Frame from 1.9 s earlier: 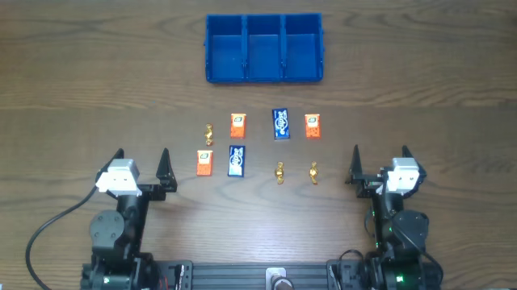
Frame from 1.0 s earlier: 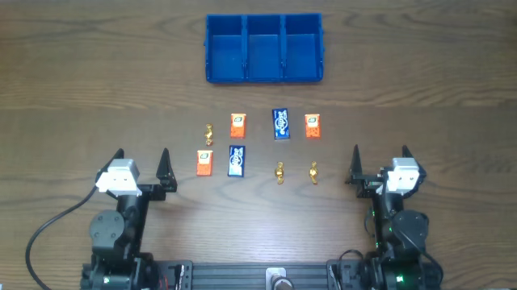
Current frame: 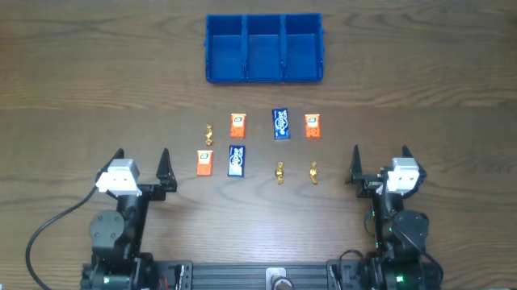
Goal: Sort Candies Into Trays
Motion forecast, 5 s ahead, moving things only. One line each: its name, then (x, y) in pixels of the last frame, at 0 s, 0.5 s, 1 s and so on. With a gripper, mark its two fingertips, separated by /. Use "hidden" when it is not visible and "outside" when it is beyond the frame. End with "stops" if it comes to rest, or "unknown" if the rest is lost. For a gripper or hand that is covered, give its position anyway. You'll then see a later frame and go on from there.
orange Tic Tac box: (204, 163) (204, 163) (204, 163) (203, 163) (207, 136) (219, 69) (226, 65) stops
robot's left gripper: (124, 151)/(165, 150) (127, 153)/(170, 155) (178, 149)/(217, 149) (184, 164)/(216, 162) (199, 154)/(210, 154) (210, 32)/(223, 30) (203, 31)/(237, 27) (224, 123)/(252, 122) (233, 130)/(243, 130) (208, 21)/(222, 19) (211, 42)/(231, 41)

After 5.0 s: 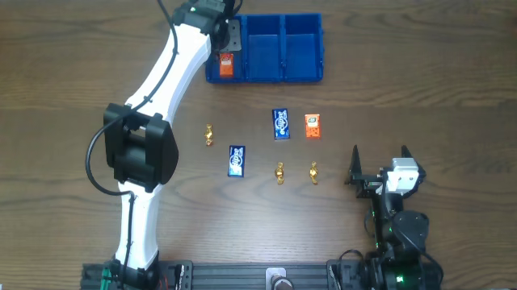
orange Tic Tac box: (313, 126) (313, 126) hidden hidden hidden hidden (224, 64) stops
robot's left gripper: (211, 42)/(231, 41) (298, 101)/(327, 104) (303, 130)/(323, 131) (290, 80)/(303, 79) (213, 47)/(225, 45) (193, 40)/(228, 35) (88, 89)/(140, 82) (116, 152)/(157, 146) stops
robot's right gripper: (358, 144)/(403, 145) (358, 144)/(403, 145) (358, 144)/(403, 145) (358, 144)/(403, 145) (358, 144)/(403, 145) (358, 144)/(403, 145) (358, 144)/(403, 145) (358, 144)/(403, 145) (358, 144)/(403, 145) (345, 111)/(388, 111) (216, 140)/(255, 137)

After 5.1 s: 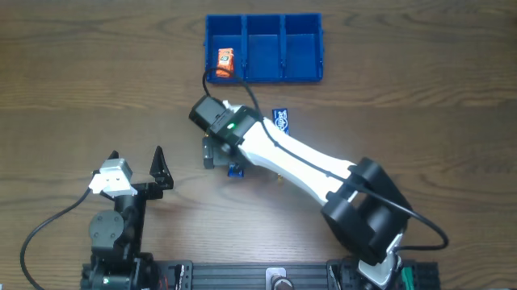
blue Eclipse gum pack: (237, 161) (237, 161) hidden hidden hidden (268, 60) stops
blue Eclipse gum pack: (280, 124) (280, 124) (280, 124) (280, 124) (280, 124) (280, 124) hidden hidden hidden hidden (272, 60)
robot's right gripper: (214, 153)/(253, 152) (220, 161)/(253, 161) (235, 160)/(246, 160) (254, 27)/(267, 27) (259, 31)/(274, 31) (249, 68)/(289, 65) (264, 126)/(298, 125) (275, 126)/(286, 126) (255, 23)/(269, 23) (263, 35)/(275, 35) (246, 49)/(276, 48)

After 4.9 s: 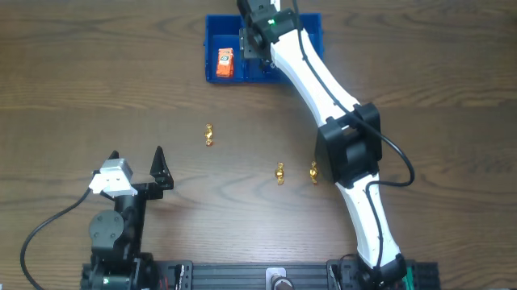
gold-wrapped candy: (209, 135) (209, 135) (209, 135) (209, 135) hidden hidden hidden (293, 55) (292, 56) (292, 56) hidden
robot's right gripper: (251, 43)/(279, 43) (187, 105)/(218, 100) (202, 131)/(219, 129) (204, 131)/(215, 130) (207, 131)/(211, 130) (299, 14)/(305, 15) (298, 40)/(308, 41) (267, 90)/(293, 90) (269, 169)/(290, 170) (272, 169)/(284, 170) (277, 158)/(284, 158)

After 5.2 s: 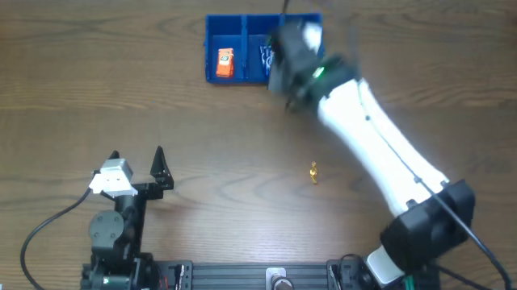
gold-wrapped candy: (313, 172) (313, 172) (313, 172) hidden hidden hidden hidden (303, 70) (302, 72) stops
robot's right gripper: (286, 65)/(293, 67) (301, 34)/(310, 35) (299, 69)/(326, 71) (305, 167)/(328, 169) (309, 169)/(320, 170) (305, 122)/(311, 123) (302, 34)/(308, 34) (295, 22)/(324, 24) (355, 95)/(401, 101) (366, 139)/(409, 143) (359, 145)/(404, 145)

